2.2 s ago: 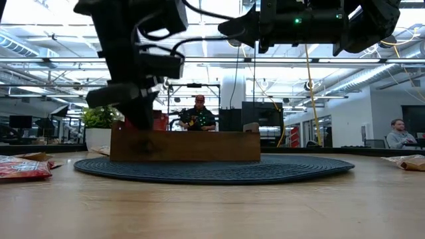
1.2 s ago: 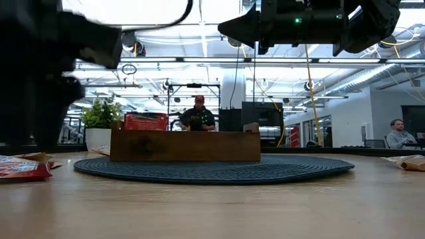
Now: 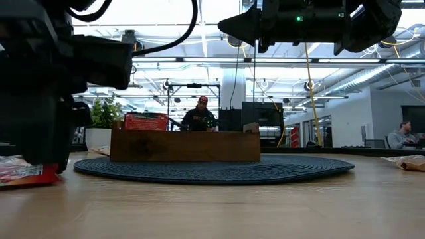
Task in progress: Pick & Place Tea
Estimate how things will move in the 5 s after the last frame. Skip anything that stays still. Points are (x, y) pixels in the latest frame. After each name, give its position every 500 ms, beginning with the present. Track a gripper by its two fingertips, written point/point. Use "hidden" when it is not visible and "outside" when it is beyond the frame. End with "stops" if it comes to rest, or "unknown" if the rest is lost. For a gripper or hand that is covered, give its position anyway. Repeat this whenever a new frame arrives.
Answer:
red strawberry tea packet: (24, 175) (31, 180) (87, 137) (143, 95) (150, 95) (146, 106) (151, 121) (152, 124) stops
robot's left gripper: (44, 194)/(24, 190) (28, 196)/(26, 196) (95, 91)/(95, 91) (160, 60)/(160, 60) (145, 78)/(145, 78) (145, 83)/(145, 83) (151, 98)/(151, 98) (152, 102)/(152, 102) (142, 79)/(149, 86) outside outside
robot's right gripper: (217, 25)/(217, 25) (217, 25)/(217, 25) (217, 27)/(217, 27) (217, 29)/(217, 29) (217, 30)/(217, 30) stops

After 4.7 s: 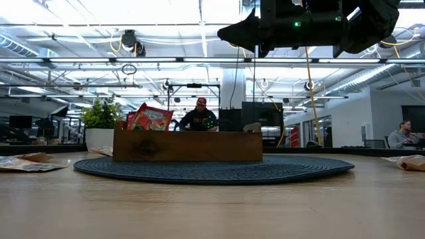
pale orange tea packet: (28, 164) (28, 164) (28, 164) (29, 164) (33, 163) (36, 163) stops
robot's left gripper: outside (55, 78)/(42, 61) outside outside (8, 169)/outside outside outside outside outside (19, 119)/(15, 119) outside
robot's right gripper: (217, 33)/(217, 33) (217, 33)/(217, 33) (216, 39)/(216, 39) (216, 39)/(216, 39) (216, 40)/(216, 40) (216, 40)/(216, 40) (216, 40)/(216, 40) (218, 44)/(218, 44) (218, 37)/(218, 37) stops

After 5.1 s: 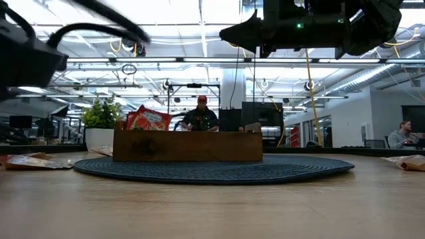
red strawberry tea packet: hidden hidden hidden hidden (19, 129) (142, 64) (153, 93) (143, 117) (140, 123) stops
robot's left gripper: outside outside outside outside (1, 133)/outside (143, 73)/(142, 74) (158, 101)/(157, 102) (144, 131)/(143, 134) (146, 119)/(142, 133) (148, 107)/(144, 125) (149, 68)/(147, 83)
robot's right gripper: (219, 34)/(219, 34) (219, 34)/(219, 34) (219, 34)/(219, 34) (218, 30)/(218, 30) (218, 33)/(218, 33) (218, 65)/(218, 65) (218, 80)/(218, 80) (219, 84)/(219, 84) stops

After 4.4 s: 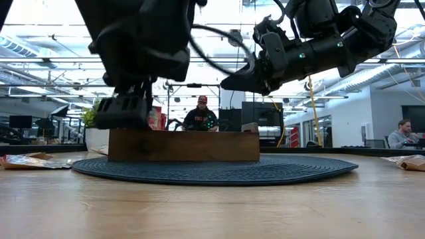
red strawberry tea packet: (143, 127) (143, 127) (143, 127) (143, 128) (143, 128) (141, 128) (140, 129) (136, 129) (133, 129) (133, 129) (129, 128)
red strawberry tea packet: (140, 123) (141, 123) (142, 122) (142, 121) (141, 118) (141, 121) (137, 124) (131, 123) (129, 121) (129, 120) (125, 120)
wooden box: (184, 144) (184, 144) (184, 144) (184, 144) (185, 144) (182, 145) (182, 145) (179, 145) (176, 145) stops
stack of red tea packets: (145, 132) (145, 132) (145, 132) (146, 132) (146, 132) (143, 132) (142, 132) (139, 132) (136, 131) stops
pale orange tea packet: (36, 163) (36, 163) (36, 163) (36, 163) (36, 163) (36, 163) (36, 163) (31, 163) (25, 163) (25, 163) (21, 163)
robot's left gripper: (146, 109)/(142, 127) (150, 82)/(146, 99) (141, 60)/(142, 62) (148, 107)/(148, 107) (141, 135)/(141, 135) (142, 124)/(142, 124) (148, 115)/(148, 115) (137, 149)/(137, 149) (144, 105)/(144, 105) (153, 64)/(153, 64) (154, 77)/(154, 77)
robot's right gripper: (219, 85)/(219, 85) (219, 85)/(219, 85) (219, 85)/(219, 85) (219, 84)/(219, 84) (219, 84)/(219, 84) (219, 84)/(219, 84) (219, 84)/(219, 84) (219, 84)/(219, 84) (219, 85)/(219, 85) (230, 118)/(230, 118) (230, 127)/(230, 127)

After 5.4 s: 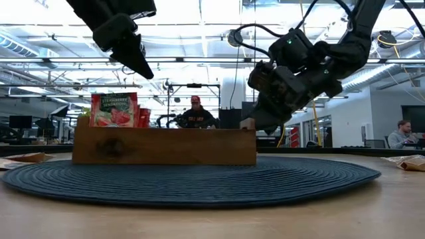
yellow mango tea packet: hidden hidden hidden hidden hidden (247, 152) (249, 151) (226, 102) (216, 105) (205, 108) (197, 111)
robot's left gripper: (155, 78)/(155, 78) (178, 55)/(178, 54) (189, 42)/(184, 32) (151, 44)/(148, 34) (149, 47)/(146, 37) stops
robot's right gripper: (234, 129)/(234, 129) (233, 96)/(234, 98) (233, 106)/(239, 108) (245, 143)/(247, 142) (251, 155)/(251, 156) (254, 156)/(256, 158) (257, 162)/(257, 162) (231, 102)/(231, 102) (229, 68)/(230, 68) (210, 89)/(211, 89) (216, 115)/(216, 115)

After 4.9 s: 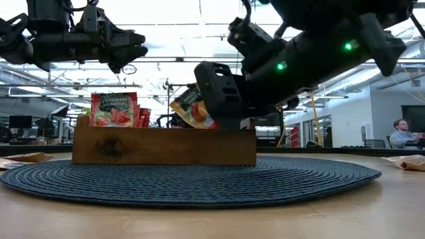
yellow mango tea packet: (197, 110) (198, 116) (198, 122) (202, 126) (208, 129) (212, 132) (213, 133) (215, 131) (219, 124) (224, 116) (228, 111)
robot's right gripper: (214, 115)/(214, 115) (216, 121)/(224, 120) (204, 111)/(219, 109) (207, 100)/(221, 94) (212, 96)/(213, 98) (209, 114)/(208, 115) (209, 116)/(207, 119) (215, 118)/(215, 118) (222, 92)/(222, 92) (236, 101)/(236, 101) (240, 95)/(240, 95)

